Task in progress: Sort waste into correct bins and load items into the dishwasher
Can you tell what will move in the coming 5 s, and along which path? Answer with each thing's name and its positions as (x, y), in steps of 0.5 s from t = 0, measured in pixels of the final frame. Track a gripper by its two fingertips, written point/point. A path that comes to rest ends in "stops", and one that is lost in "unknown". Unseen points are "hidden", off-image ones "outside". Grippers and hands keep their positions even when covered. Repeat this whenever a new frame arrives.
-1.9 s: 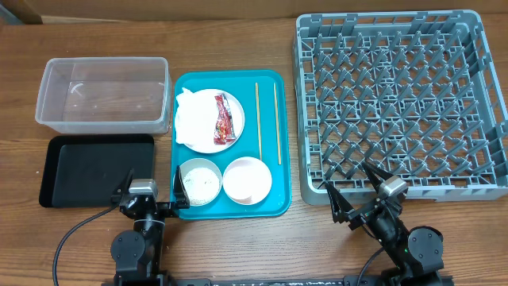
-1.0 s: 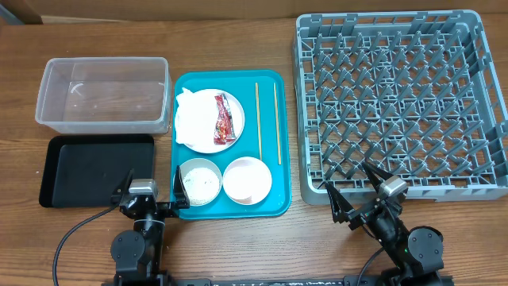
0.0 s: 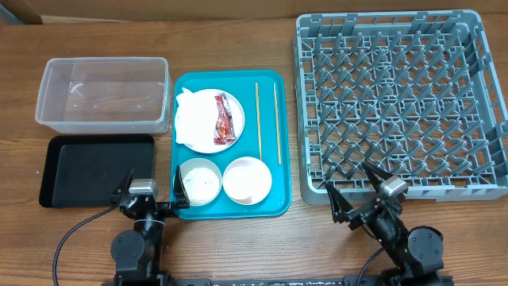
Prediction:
robot's left gripper: (135, 169)/(177, 167) (135, 169)/(177, 167) (135, 169)/(177, 167) (135, 169)/(177, 167) (135, 169)/(177, 167) (135, 169)/(177, 167) (135, 168)/(177, 167) (150, 162)/(191, 168) (154, 150)/(196, 163) (159, 135)/(199, 137) (197, 167)/(228, 169)
robot's right gripper: (328, 183)/(362, 163) (328, 183)/(362, 163) (328, 183)/(362, 163) (328, 183)/(362, 163) (328, 183)/(362, 163) (328, 183)/(362, 163) (328, 183)/(362, 162) (328, 182)/(362, 161) (341, 181)/(376, 163) (327, 136)/(365, 132) (328, 136)/(360, 138)

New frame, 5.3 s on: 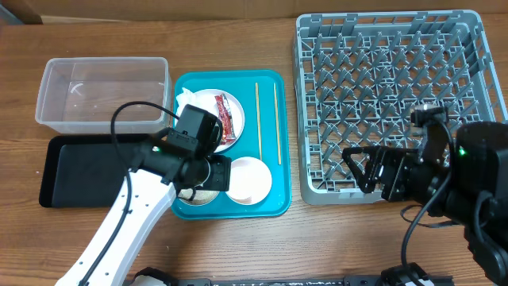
white cup: (245, 182) (243, 181) (248, 160) (252, 139) (277, 132) (314, 135) (335, 148) (329, 169) (325, 172) stops
robot's left gripper: (204, 177)/(228, 177) (224, 179)/(228, 179) (237, 144)/(237, 144) (245, 131)/(245, 131) (244, 131)/(244, 131) (244, 138)/(245, 130) (232, 148)/(247, 139) (231, 148)/(247, 139) (190, 139)/(221, 130) (178, 125)/(208, 123) (195, 131)/(195, 131)
robot's right gripper: (344, 152)/(377, 154) (338, 143)/(371, 148) (335, 139)/(370, 144) (268, 147)/(290, 130) (255, 148)/(263, 133) (276, 143)/(290, 132) (335, 158)/(360, 166) (323, 165)/(357, 179) (341, 104)/(382, 114) (351, 122)/(394, 129) (344, 124)/(386, 132)

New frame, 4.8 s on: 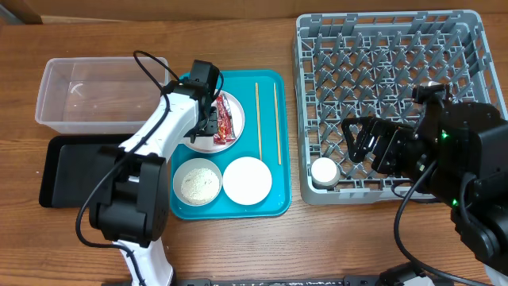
crumpled white napkin: (194, 117) (189, 108) (158, 92) (124, 96) (127, 103) (127, 103) (127, 103) hidden hidden (125, 103) (125, 103)
red wrapper: (225, 119) (225, 119) (225, 119) (225, 119) (225, 119) (225, 119) (209, 116) (176, 95) (155, 102) stops
robot's left gripper: (188, 130)/(201, 129) (193, 123)/(193, 123) (156, 85)/(156, 85) (131, 90)/(147, 82) (211, 103)/(235, 101) (218, 128)/(236, 126) (215, 119)/(215, 119) (155, 91)/(159, 90) (142, 113)/(179, 103) (195, 153)/(223, 146) (203, 173)/(222, 166)
robot's right gripper: (344, 124)/(387, 132) (344, 125)/(386, 133) (344, 125)/(386, 133) (344, 126)/(386, 135) (344, 130)/(387, 139) (344, 133)/(387, 142) (344, 134)/(387, 143) (345, 137)/(388, 146) (345, 139)/(388, 148) stops

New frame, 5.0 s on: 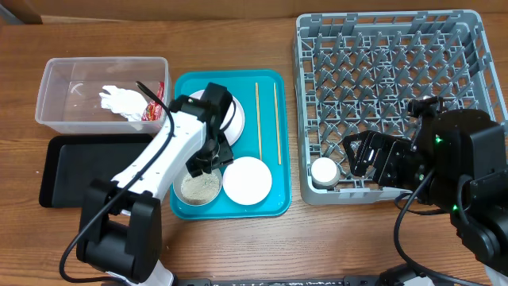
grey bowl: (198, 182) (196, 184) (193, 181) (191, 177) (191, 173) (196, 174) (196, 174) (197, 174) (188, 172) (153, 154) (136, 149)
white rice: (200, 185) (198, 187) (194, 184) (193, 180) (193, 176) (198, 176) (198, 176) (198, 176) (190, 176) (152, 159) (125, 169)
robot's left gripper: (203, 173)/(222, 166) (210, 181)/(219, 177) (214, 173)/(214, 173) (213, 165)/(213, 165) (205, 172)/(214, 169) (208, 172)/(217, 169) (208, 167)/(220, 164) (210, 172)/(220, 169) (211, 169)/(212, 169) (162, 139)/(162, 139) (139, 142)/(139, 142)

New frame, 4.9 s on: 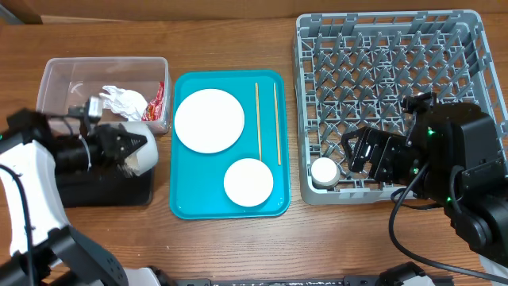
grey bowl: (138, 149) (127, 151) (122, 149) (119, 146) (118, 145) (140, 146) (176, 141) (192, 176) (197, 189) stops
white rice: (127, 167) (119, 178) (116, 180) (114, 177) (113, 176) (107, 175) stops
robot's left gripper: (144, 140)/(144, 140) (119, 145)/(119, 145) (121, 145)/(121, 145) (118, 142)/(118, 142) (117, 141)/(117, 141) (138, 136)/(138, 136) (197, 143)/(197, 143) (208, 179)/(209, 179) (190, 187)/(231, 182) (175, 128)/(226, 128) (117, 100)/(180, 105)

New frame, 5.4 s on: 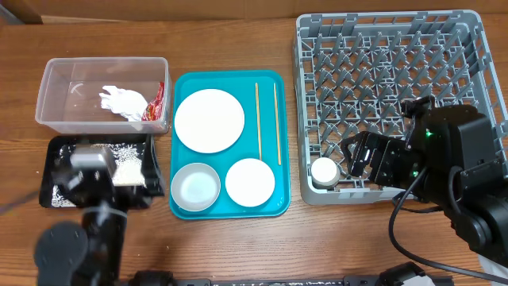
wooden chopstick: (259, 122) (259, 122) (259, 122) (259, 122) (259, 122) (259, 122) (260, 123) (260, 123) (262, 121) (283, 104) (305, 91)
robot's left gripper: (91, 140)/(150, 138) (117, 162)/(167, 162) (137, 167)/(181, 169) stops
robot's right gripper: (344, 145)/(387, 155) (344, 145)/(387, 155) (344, 145)/(387, 155) (344, 145)/(387, 155) (326, 120)/(367, 127) (253, 126)/(288, 127) (263, 129)/(280, 129) (255, 138)/(266, 137) (268, 138)/(268, 138) (310, 83)/(310, 83) (312, 104)/(312, 104)

